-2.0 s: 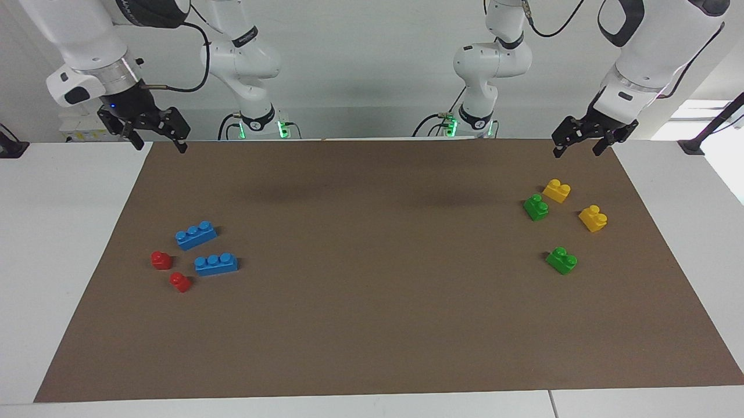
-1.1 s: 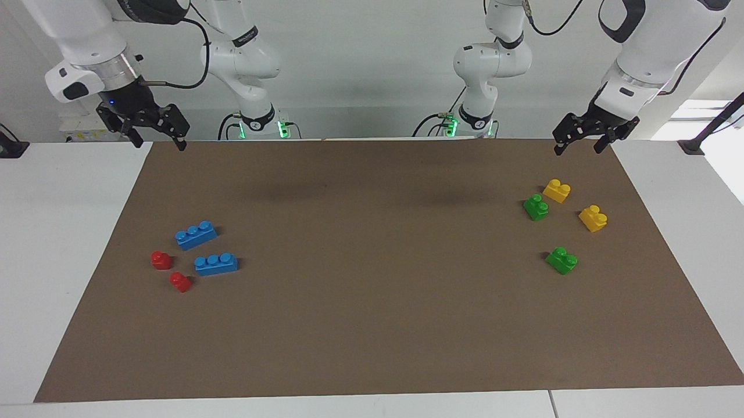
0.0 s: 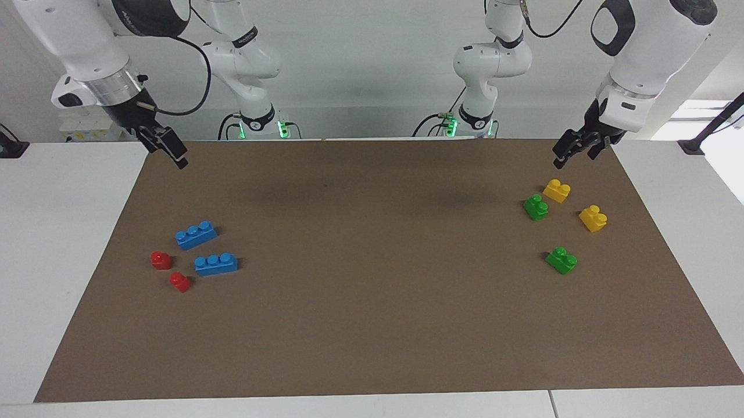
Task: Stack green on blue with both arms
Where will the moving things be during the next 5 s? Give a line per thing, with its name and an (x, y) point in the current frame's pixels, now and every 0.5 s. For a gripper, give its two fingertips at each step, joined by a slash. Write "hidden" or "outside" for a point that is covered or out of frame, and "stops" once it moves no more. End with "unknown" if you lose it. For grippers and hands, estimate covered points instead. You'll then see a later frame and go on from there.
robot's left gripper: (559, 169)/(589, 159) (565, 189)/(587, 173) (566, 222)/(585, 204) (566, 242)/(584, 224) (565, 262)/(582, 243) (570, 272)/(583, 251) (567, 277)/(579, 256) (565, 279)/(575, 258) (565, 279)/(575, 260) (567, 280)/(577, 260) (568, 276)/(573, 267)
robot's right gripper: (165, 156)/(187, 174) (177, 188)/(184, 211) (182, 221)/(179, 249) (184, 234)/(180, 262) (192, 237)/(191, 264) (197, 247)/(195, 274) (202, 248)/(202, 274) (204, 252)/(203, 278) (202, 256)/(202, 279) stops

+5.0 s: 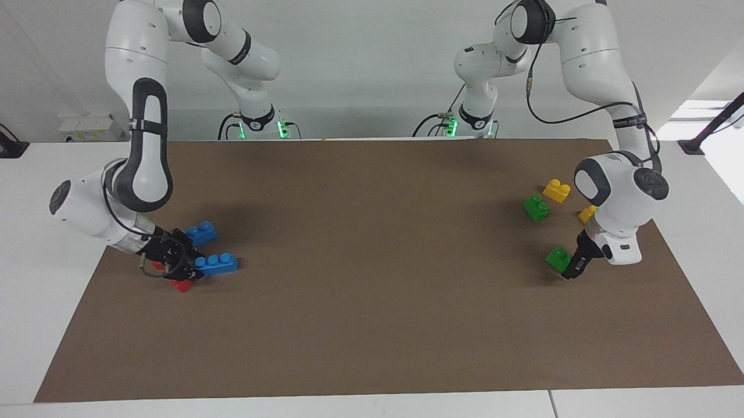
long blue brick: (216, 265) (217, 263) (237, 266) (294, 247) (337, 244) (354, 242) stops
green brick: (560, 260) (559, 260) (560, 257) (556, 240) (504, 224) (464, 214) (400, 200) (383, 206) (371, 217) (366, 224) (364, 228)
robot's left gripper: (568, 276)/(573, 267) (568, 276)/(572, 268) (571, 269)/(575, 261) (558, 249)/(559, 240) (513, 232)/(511, 221) (450, 218)/(447, 208) (414, 210)/(411, 200) (396, 214)/(394, 205) (383, 225)/(382, 215) (378, 234)/(377, 225) (378, 236)/(376, 227)
robot's right gripper: (202, 260)/(202, 277) (205, 263)/(205, 273) (228, 268)/(229, 278) (300, 243)/(302, 254) (334, 240)/(333, 250) (343, 239)/(343, 249) stops

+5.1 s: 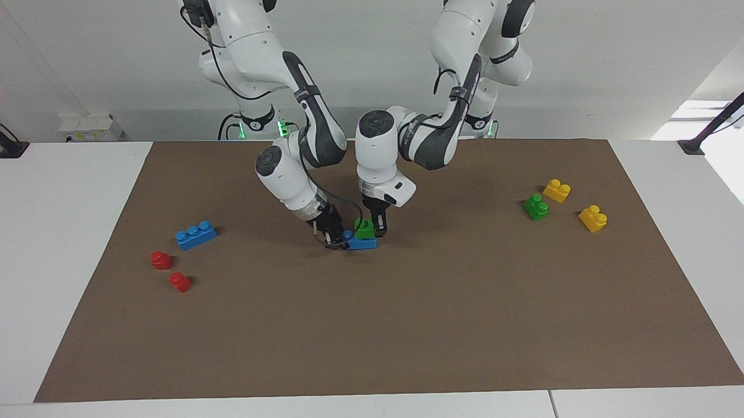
robot's left gripper: (378, 237)/(376, 228) (376, 238)/(374, 229) (378, 242)/(376, 229) (379, 246)/(375, 221) (386, 250)/(388, 225) (415, 256)/(419, 230) (442, 258)/(451, 233) (470, 258)/(482, 233) (515, 241)/(533, 220) (549, 214)/(577, 202) (555, 180)/(590, 176)
robot's right gripper: (346, 239)/(347, 248) (346, 240)/(346, 249) (346, 240)/(346, 249) (344, 238)/(345, 252) (339, 236)/(339, 257) (312, 244)/(311, 266) (305, 243)/(304, 265) (271, 230)/(281, 249) (232, 225)/(260, 236) (199, 207)/(238, 210) (184, 176)/(224, 178)

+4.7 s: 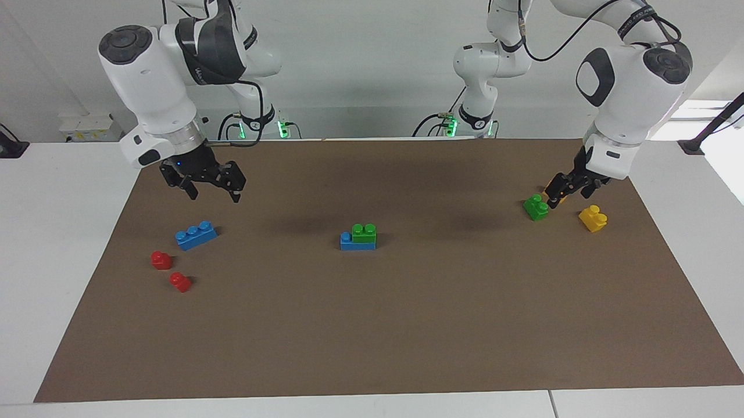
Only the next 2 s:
robot's left gripper: (555, 200)/(587, 192) (555, 170)/(592, 168) (554, 162)/(591, 160) stops
robot's right gripper: (195, 192)/(235, 195) (172, 162)/(212, 164) (153, 146)/(194, 148) stops

